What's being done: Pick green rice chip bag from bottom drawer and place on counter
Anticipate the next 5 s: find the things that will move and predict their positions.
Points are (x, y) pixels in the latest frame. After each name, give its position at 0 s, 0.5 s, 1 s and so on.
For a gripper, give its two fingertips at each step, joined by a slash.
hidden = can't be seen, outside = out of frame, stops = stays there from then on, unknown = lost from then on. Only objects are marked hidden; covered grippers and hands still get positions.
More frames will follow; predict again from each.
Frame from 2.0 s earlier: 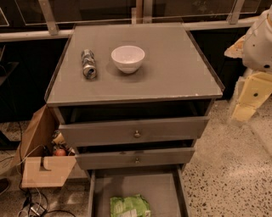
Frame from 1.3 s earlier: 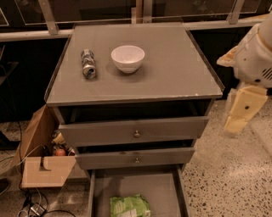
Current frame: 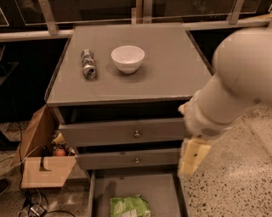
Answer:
robot gripper with yellow fingers: (179, 109)/(183, 177) (165, 122)/(167, 184) (159, 128)/(160, 187) (157, 138)/(158, 198) (156, 146)/(158, 203) (156, 153)/(159, 206) (155, 161)/(159, 210) (151, 166)/(154, 215) (146, 169)/(149, 215) (141, 172)/(143, 215) (136, 174)/(137, 215)

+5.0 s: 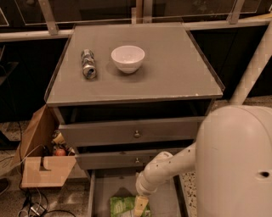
robot gripper with yellow fingers: (136, 174)/(137, 215) (137, 174)/(136, 215) (139, 179)/(139, 215) (140, 184)/(141, 215) (140, 187)/(142, 215) (135, 186)/(139, 215) (131, 185)/(137, 215) (132, 186)/(137, 215) (133, 185)/(137, 215) (135, 189)/(140, 215) (137, 192)/(141, 215)

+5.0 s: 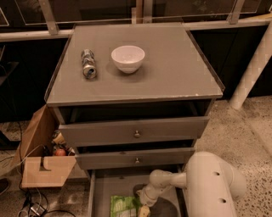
green rice chip bag: (130, 209) (129, 209) (129, 209) (129, 210) (130, 211) (130, 211) (131, 211) (131, 204) (131, 202) (132, 204) (136, 199)
robot gripper with yellow fingers: (137, 192)/(141, 215) (137, 194)/(142, 215) (137, 194)/(142, 215) (136, 196)/(141, 215) (136, 199)/(139, 215) (136, 201)/(139, 215) (137, 203)/(140, 215) (137, 197)/(138, 213) (137, 196)/(138, 211) (138, 196)/(139, 211) (141, 192)/(142, 207)

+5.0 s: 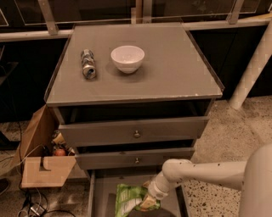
green rice chip bag: (136, 199) (140, 195) (142, 193) (147, 185) (153, 174) (156, 167) (158, 161) (162, 151) (164, 150) (171, 145) (178, 141)
robot gripper with yellow fingers: (141, 192)/(142, 207) (146, 187)/(146, 203) (148, 186)/(147, 201) (154, 178)/(152, 194) (162, 168)/(160, 184) (164, 161)/(162, 178) (166, 154)/(164, 172) (171, 144)/(168, 163) (173, 143)/(171, 162) (180, 137)/(178, 158) (187, 132)/(186, 154)

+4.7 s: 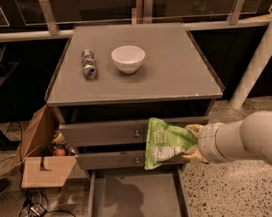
green rice chip bag: (174, 143) (180, 139) (190, 130) (198, 121) (198, 115) (196, 92) (196, 71) (197, 54) (197, 49) (192, 52) (177, 60)
robot gripper with yellow fingers: (183, 134)/(182, 156) (189, 131)/(187, 153) (201, 121)/(197, 145) (210, 113)/(205, 137) (210, 107)/(205, 131) (208, 84)/(203, 108) (207, 64)/(201, 86) (206, 46)/(201, 67) (204, 40)/(200, 59) (197, 42)/(193, 59) (185, 51)/(181, 67)

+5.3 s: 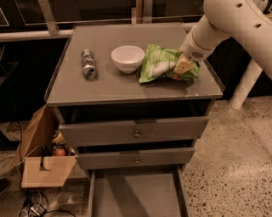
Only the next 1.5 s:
robot gripper with yellow fingers: (178, 56)/(175, 72) (177, 55)/(174, 75) (177, 54)/(174, 78) (176, 53)/(173, 81)

